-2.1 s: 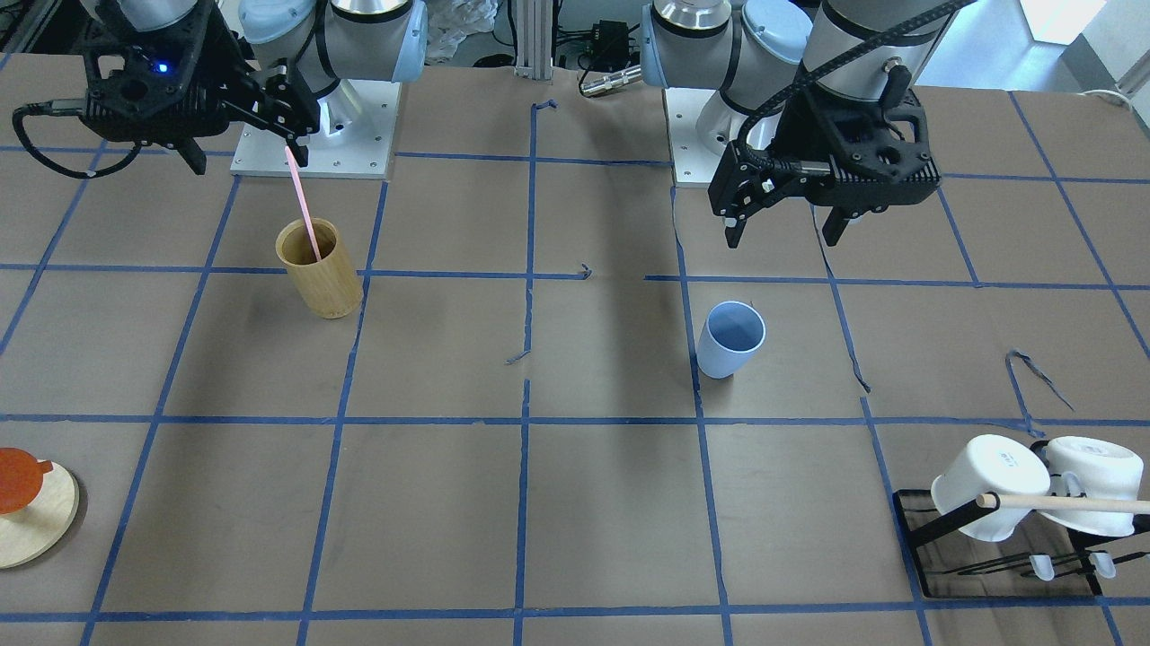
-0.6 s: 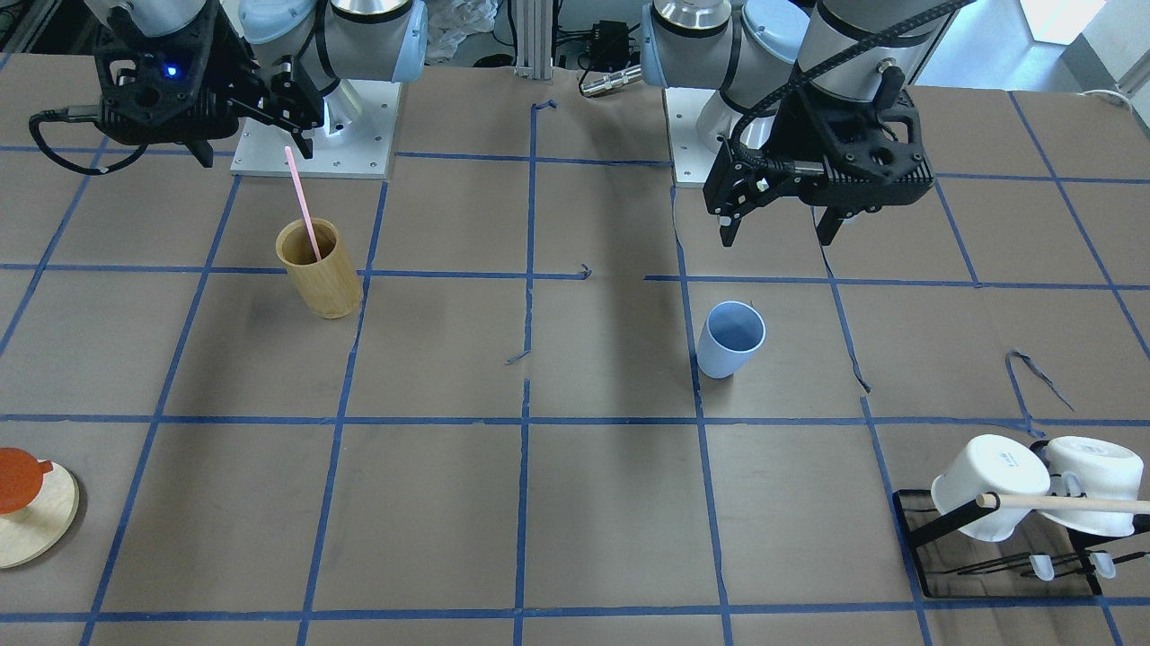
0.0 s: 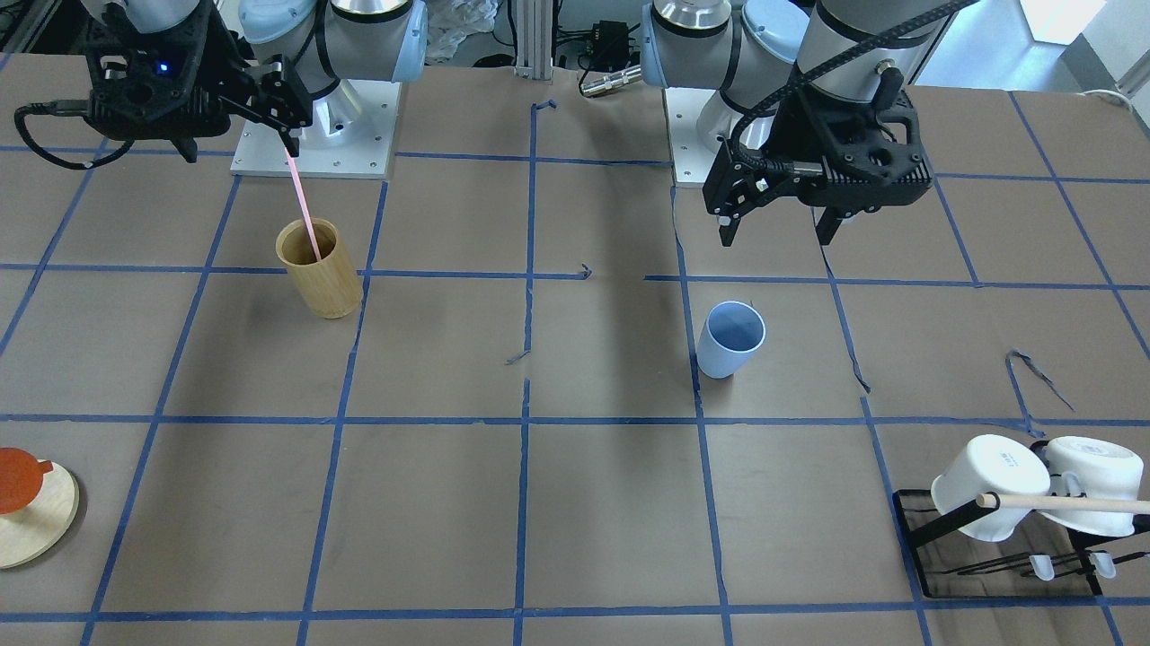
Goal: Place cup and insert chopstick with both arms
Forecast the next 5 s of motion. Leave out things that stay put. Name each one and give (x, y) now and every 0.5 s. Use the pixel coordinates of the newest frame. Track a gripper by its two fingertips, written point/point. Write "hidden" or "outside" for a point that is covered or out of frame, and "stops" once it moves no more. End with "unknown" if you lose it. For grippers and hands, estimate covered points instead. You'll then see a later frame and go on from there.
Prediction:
light blue cup: (730, 339) (730, 339) (730, 339) (730, 339) (730, 339) (730, 339) (730, 339) (730, 339) (728, 341) (723, 346) (667, 348)
tan bamboo holder cup: (318, 267) (318, 267) (318, 267) (318, 267) (318, 267) (318, 267) (318, 267) (318, 267) (318, 269) (316, 272) (304, 293)
robot's left gripper: (815, 239)/(728, 241) (815, 239)/(728, 241) (818, 246)/(735, 250) (821, 276)/(744, 282) (823, 301)/(751, 306) (818, 317)/(752, 323) (803, 318)/(740, 324) (793, 324)/(733, 330) (776, 330)/(730, 332) (754, 343)/(750, 343) (699, 340)/(696, 340)
robot's right gripper: (292, 153)/(199, 157) (290, 168)/(197, 170) (279, 180)/(194, 180) (298, 182)/(224, 179) (310, 165)/(247, 160) (311, 165)/(267, 160) (304, 166)/(277, 162) (299, 165)/(282, 163) stops

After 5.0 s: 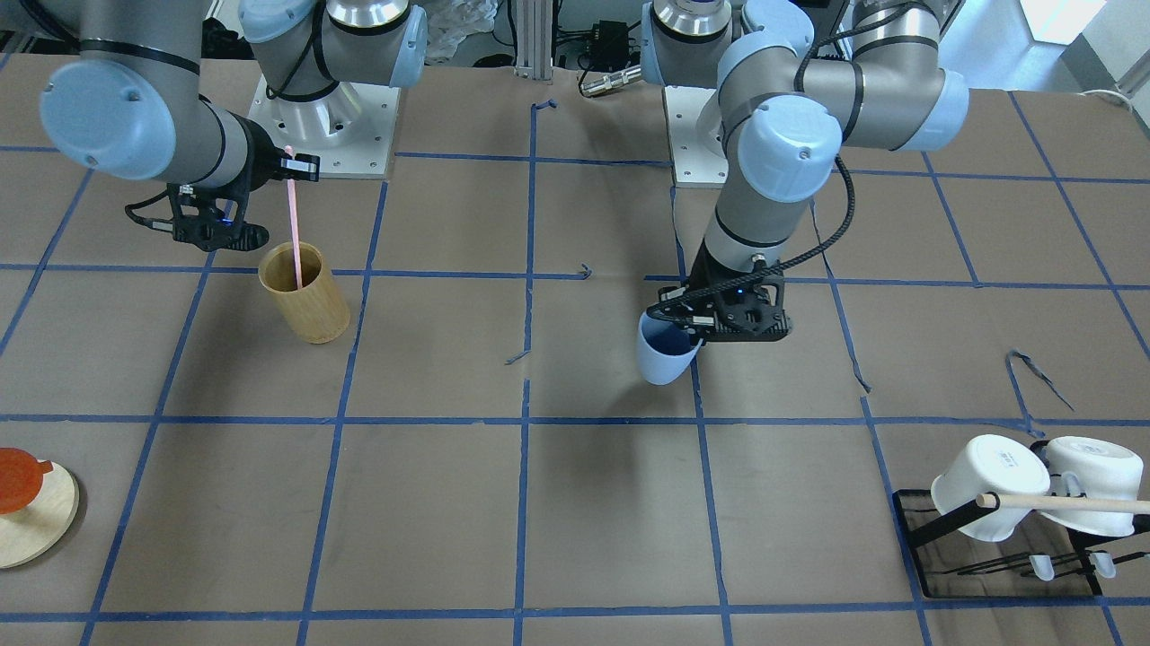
light blue cup: (667, 348) (575, 359) (546, 393) (531, 429) (519, 429) stops
pink chopstick: (295, 233) (278, 217) (276, 214) (277, 214) (288, 214) (293, 212) (285, 202) (307, 210) (367, 242) (425, 277) (473, 333)
robot's left gripper: (699, 340)/(696, 340) (601, 342)/(597, 342) (578, 388)/(574, 388) (565, 416)/(561, 416) (549, 418)/(545, 419) (562, 414)/(527, 418) (647, 364)/(588, 369) (740, 303)/(667, 301) (796, 291)/(713, 289) (805, 288)/(720, 287) (805, 259)/(719, 257)
robot's right gripper: (296, 170)/(289, 168) (281, 150)/(274, 149) (272, 137)/(265, 135) (279, 145)/(272, 143) (285, 147)/(278, 145) (297, 141)/(290, 139) (284, 132)/(277, 130) (272, 96)/(264, 94) (342, 119)/(336, 115) (455, 223)/(452, 217) (500, 287)/(498, 280)

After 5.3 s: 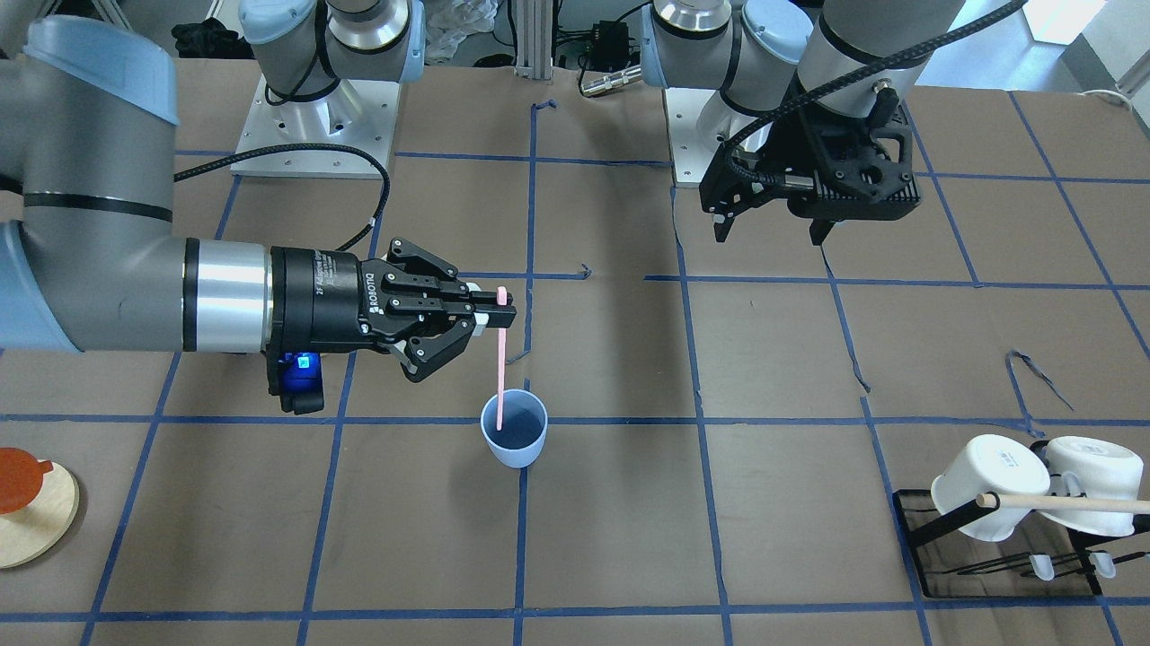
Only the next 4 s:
pink chopstick: (501, 366) (505, 375) (512, 384) (529, 391) (543, 397) stops
robot's right gripper: (510, 311)/(508, 304) (515, 331)/(513, 324) (515, 332)/(513, 325) (514, 352)/(505, 308) (479, 348)/(455, 281) (414, 305)/(360, 269) (290, 251)/(199, 234) (291, 243)/(194, 235) (331, 232)/(235, 231)

